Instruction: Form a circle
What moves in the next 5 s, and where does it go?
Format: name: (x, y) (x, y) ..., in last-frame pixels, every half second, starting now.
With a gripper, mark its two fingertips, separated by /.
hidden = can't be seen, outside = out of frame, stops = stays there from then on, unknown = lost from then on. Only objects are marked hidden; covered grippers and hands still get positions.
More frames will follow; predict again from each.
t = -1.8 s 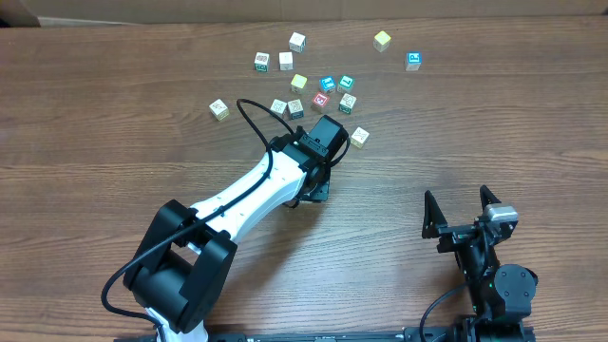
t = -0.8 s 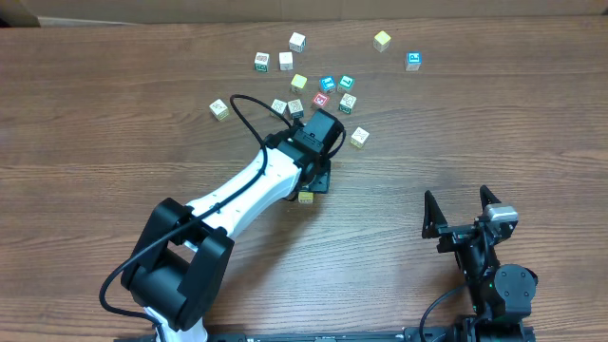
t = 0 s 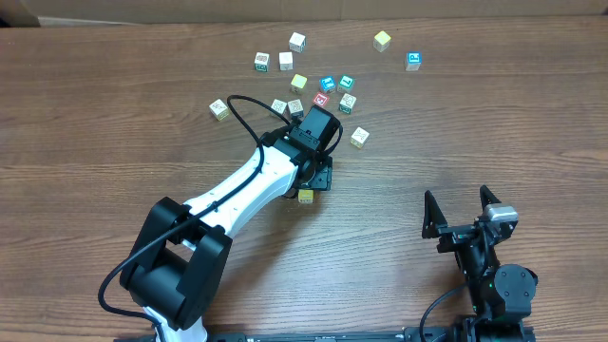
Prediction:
robot's left gripper: (291, 176)/(321, 178) (295, 175)/(322, 176) (295, 177)/(322, 179) (296, 185)/(319, 187) (297, 187)/(317, 188) (296, 195)/(316, 197) (300, 197)/(314, 198) (302, 195)/(313, 197) (304, 194)/(313, 196) (301, 194)/(316, 197) (296, 193)/(321, 198)

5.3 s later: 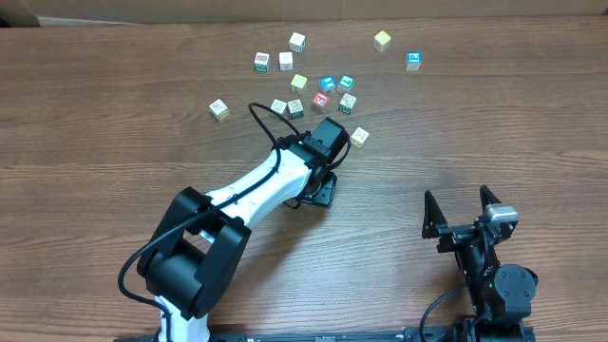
cream picture block: (359, 138) (359, 138) (359, 138) (359, 138) hidden hidden hidden hidden hidden (286, 158) (283, 170)
robot's left gripper: (295, 192)/(322, 198) (293, 191)/(325, 197) (316, 129)/(345, 133) (337, 105)/(367, 109) (349, 127)/(376, 137) (355, 133)/(368, 138) (351, 129)/(361, 133) (324, 140)/(332, 143) (282, 144)/(291, 147) (275, 149)/(284, 151) (281, 162)/(290, 164)

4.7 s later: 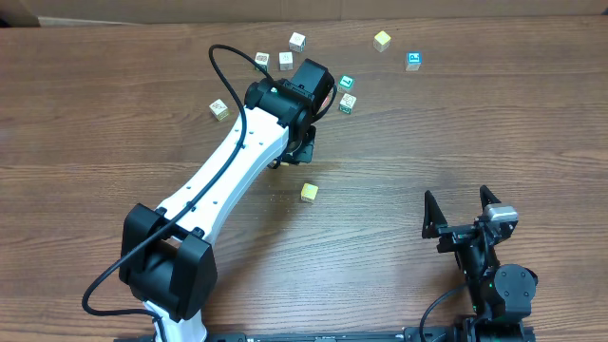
cream picture block: (286, 158) (281, 178) (278, 192) (275, 206) (275, 214) (278, 210) hidden hidden hidden hidden hidden
robot's left gripper: (278, 151)/(287, 153) (279, 168)/(288, 170) (273, 194)/(281, 195) (266, 202)/(282, 205) (264, 212)/(282, 215) (271, 210)/(283, 213) (274, 198)/(282, 199) (280, 174)/(290, 173) (294, 168)/(301, 167) (288, 170)/(297, 169) (288, 172)/(298, 173)

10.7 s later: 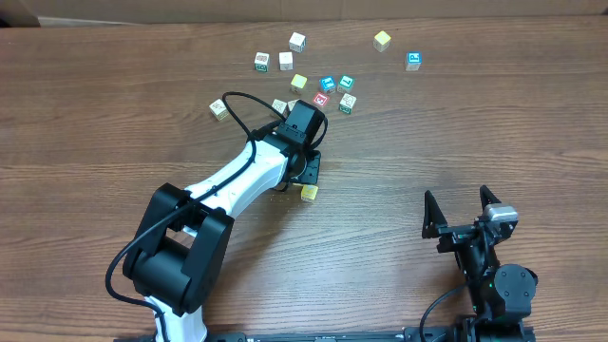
robot's left gripper: (294, 170)/(307, 172) (295, 170)/(307, 172) (296, 168)/(307, 171) (296, 168)/(307, 172) (296, 168)/(307, 172) (296, 168)/(307, 172) (290, 165)/(314, 175) (299, 112)/(329, 121) (192, 113)/(233, 103) (151, 128)/(192, 107) (153, 127)/(194, 107)
robot's right gripper: (430, 193)/(479, 186) (430, 193)/(479, 186) (430, 193)/(479, 186) (430, 193)/(479, 186) (430, 193)/(479, 186) (430, 193)/(479, 186) (430, 193)/(479, 186) (430, 193)/(479, 186) (430, 193)/(479, 186) (415, 200)/(462, 181) (402, 211)/(444, 188)

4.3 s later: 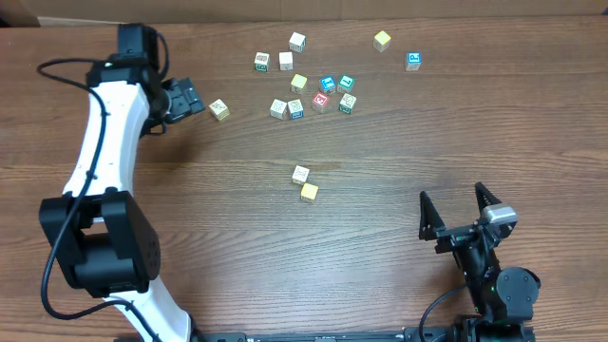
robot's right gripper: (426, 194)/(475, 183) (404, 209)/(448, 185) (407, 207)/(450, 190) (440, 108)/(491, 105) (417, 43)/(460, 55) (353, 54)/(390, 62) (337, 64)/(337, 64) (314, 79)/(346, 87) (314, 84)/(347, 92) (300, 101)/(331, 106) (307, 97)/(333, 102)

